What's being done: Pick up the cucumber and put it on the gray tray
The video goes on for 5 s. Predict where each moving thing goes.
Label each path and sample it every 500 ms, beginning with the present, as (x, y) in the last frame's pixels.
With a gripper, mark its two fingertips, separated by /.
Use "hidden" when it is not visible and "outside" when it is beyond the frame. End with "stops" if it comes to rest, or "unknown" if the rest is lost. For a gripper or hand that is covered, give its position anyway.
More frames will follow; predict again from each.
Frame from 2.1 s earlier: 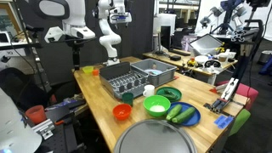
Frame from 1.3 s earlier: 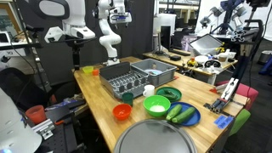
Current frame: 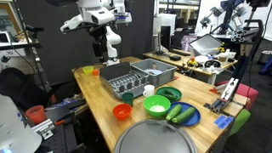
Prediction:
black robot gripper: (102, 62)/(100, 59) (110, 66)/(108, 62) (118, 69)/(115, 65) (127, 73)/(124, 68) (138, 77)/(134, 72) (148, 81)/(144, 76) (163, 87)/(156, 80) (180, 95)/(170, 87) (184, 97)/(173, 90) (186, 100)/(175, 92) (191, 105)/(178, 98)

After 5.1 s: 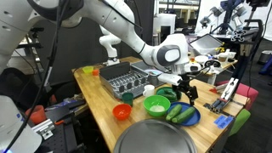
large dark green cucumber: (184, 115) (184, 115) (184, 115) (182, 115) (181, 115) (180, 115) (186, 113) (192, 110) (195, 109) (188, 109) (185, 108)
small light green cucumber: (174, 112) (174, 112) (174, 112) (173, 112) (171, 112) (170, 111) (173, 113) (176, 115) (178, 116) (175, 113) (173, 111)
blue plate: (184, 114) (184, 114) (184, 114) (182, 113) (181, 113) (180, 113) (180, 113) (180, 113) (180, 113) (179, 112) (178, 111)
black robot gripper: (192, 105)/(179, 99) (195, 110)/(181, 103) (197, 114)/(183, 107) (194, 115)/(182, 109) (191, 117)/(181, 110) (187, 118)/(181, 111) (194, 116)/(188, 108) (201, 114)/(196, 106) (202, 113)/(199, 105) (191, 115)/(192, 106) (186, 114)/(186, 106)

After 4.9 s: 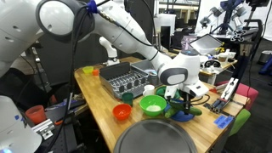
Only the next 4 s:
large dark green cucumber: (186, 108) (182, 108) (174, 112) (159, 123) (150, 133) (141, 143) (139, 143) (139, 141) (139, 139)
small light green cucumber: (173, 111) (172, 111) (175, 112) (179, 114) stops
black robot gripper: (187, 114)/(187, 106) (181, 113)/(181, 105) (168, 117)/(172, 108) (153, 128)/(159, 118) (144, 137)/(152, 128) (135, 145)/(144, 138) (135, 138)/(146, 130) (138, 127)/(151, 116) (140, 118)/(154, 105)

